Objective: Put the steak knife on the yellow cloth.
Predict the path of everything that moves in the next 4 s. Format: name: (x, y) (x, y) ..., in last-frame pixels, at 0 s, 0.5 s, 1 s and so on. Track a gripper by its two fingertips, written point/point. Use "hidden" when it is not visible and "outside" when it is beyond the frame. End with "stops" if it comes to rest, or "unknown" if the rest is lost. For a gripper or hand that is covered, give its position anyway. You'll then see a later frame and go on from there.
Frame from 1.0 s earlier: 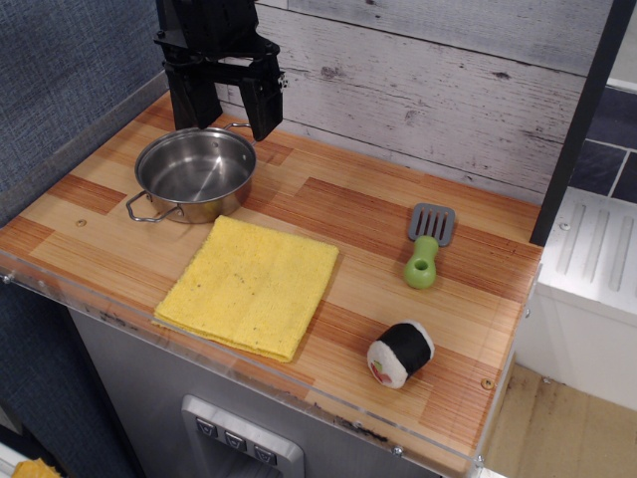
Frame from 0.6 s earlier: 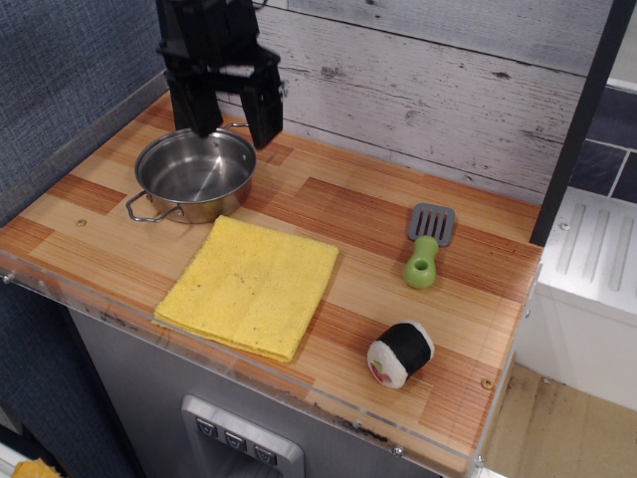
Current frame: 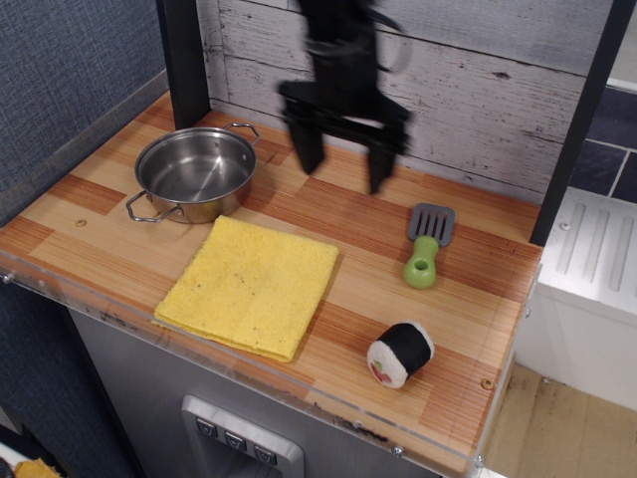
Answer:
gray spatula with green handle: (427, 244) (426, 244) (418, 239) (371, 226) (301, 217) (256, 243) (240, 280) stops
black robot gripper: (311, 172)/(376, 192) (360, 235)/(428, 257) (371, 261)/(423, 280) (337, 254)/(372, 266) (267, 243)/(302, 255) (211, 269)/(246, 282) (199, 247)/(261, 264) (203, 169)/(264, 186) (210, 155)/(268, 172)

